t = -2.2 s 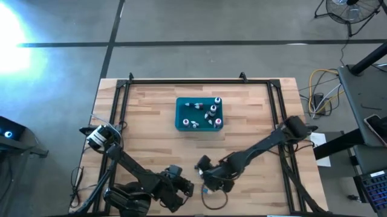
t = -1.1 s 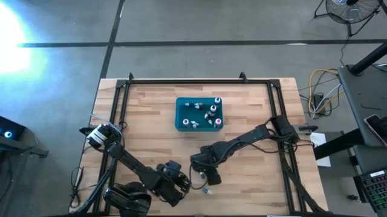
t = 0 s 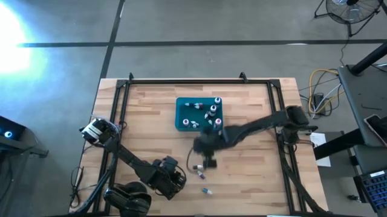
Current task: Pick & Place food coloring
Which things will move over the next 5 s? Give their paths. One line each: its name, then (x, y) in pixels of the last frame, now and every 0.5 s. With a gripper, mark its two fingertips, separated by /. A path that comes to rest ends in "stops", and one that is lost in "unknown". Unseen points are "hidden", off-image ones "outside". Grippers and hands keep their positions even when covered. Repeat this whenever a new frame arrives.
dark food coloring bottle: (198, 167) (198, 167) (198, 167) (198, 167) (198, 167) hidden hidden hidden hidden (201, 111) (201, 111)
robot's left gripper: (178, 171)/(182, 174) (183, 169)/(187, 172) (192, 162)/(195, 166) (198, 162)/(199, 167) (199, 164)/(200, 170) (201, 164)/(202, 169) (200, 163)/(200, 167) (207, 141)/(208, 143) (199, 104)/(202, 107) (201, 142)/(202, 149) (179, 168)/(182, 175)
robot's right gripper: (201, 153)/(201, 150) (199, 113)/(202, 106) (221, 130)/(224, 118) (234, 139)/(238, 129) (234, 142)/(239, 133) (234, 141)/(239, 133) (234, 141)/(239, 133) (232, 142)/(237, 135) (227, 142)/(232, 136) (221, 159)/(223, 150) (207, 176)/(208, 167)

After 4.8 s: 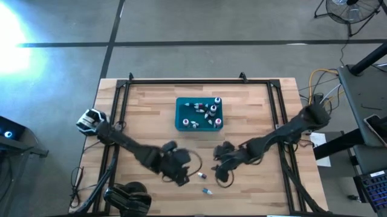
purple food coloring bottle: (202, 175) hidden hidden hidden hidden hidden (210, 124) stops
robot's left gripper: (188, 159)/(190, 166) (171, 172)/(175, 177) (168, 167)/(171, 173) (168, 165)/(171, 171) (168, 164)/(171, 170) (173, 168)/(176, 174) (193, 169)/(193, 176) (210, 187)/(207, 194) (212, 193)/(210, 200) (213, 182)/(213, 188) (204, 179)/(205, 185)
robot's right gripper: (212, 168)/(215, 160) (199, 179)/(201, 170) (199, 178)/(202, 169) (200, 175)/(202, 170) (194, 156)/(195, 155) (194, 115)/(198, 112) (218, 142)/(222, 131) (236, 149)/(242, 141) (240, 150)/(247, 143) stops

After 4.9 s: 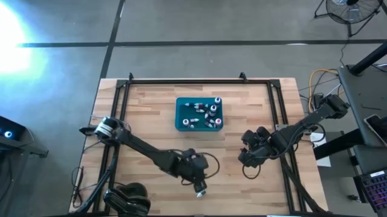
blue food coloring bottle: (201, 193) hidden (221, 201) (220, 202) (220, 202) (220, 202) hidden hidden hidden hidden hidden
robot's left gripper: (205, 168)/(207, 174) (202, 194)/(204, 201) (201, 192)/(203, 198) (202, 192)/(204, 198) (209, 199)/(210, 205) (210, 200)/(210, 207) (210, 200)/(210, 207) (210, 200)/(210, 207) (208, 201)/(208, 208) (202, 199)/(204, 205) (195, 170)/(197, 176)
robot's right gripper: (241, 150)/(247, 142) (243, 149)/(248, 142) (246, 151)/(251, 143) (252, 180)/(252, 171) (238, 195)/(238, 186) (226, 207)/(227, 197) (218, 208)/(221, 198) (217, 204)/(220, 195) (218, 198)/(219, 194) (219, 191)/(219, 189) (216, 155)/(217, 153)

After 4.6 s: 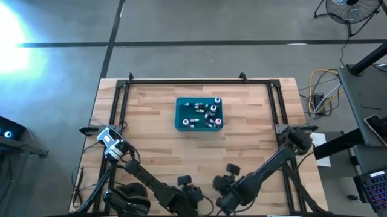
robot's left gripper: (199, 193)/(201, 200) (190, 161)/(193, 167) (169, 125)/(173, 129) (164, 115)/(168, 117) (167, 116)/(170, 120) (170, 104)/(172, 108) (155, 109)/(156, 112) (153, 112)/(153, 114) (151, 107)/(150, 109) (157, 112)/(157, 115) (158, 115)/(157, 118)
robot's right gripper: (219, 185)/(220, 183) (216, 145)/(217, 143) (208, 116)/(210, 114) (200, 107)/(201, 104) (189, 108)/(193, 102) (184, 116)/(186, 111) (206, 111)/(207, 105) (240, 113)/(239, 105) (253, 120)/(250, 112) (247, 127)/(244, 120) (246, 130)/(244, 123)

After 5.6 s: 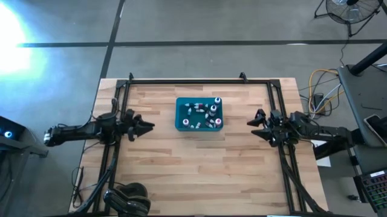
robot's right gripper: (251, 131)/(247, 124) (253, 138)/(248, 130) stops

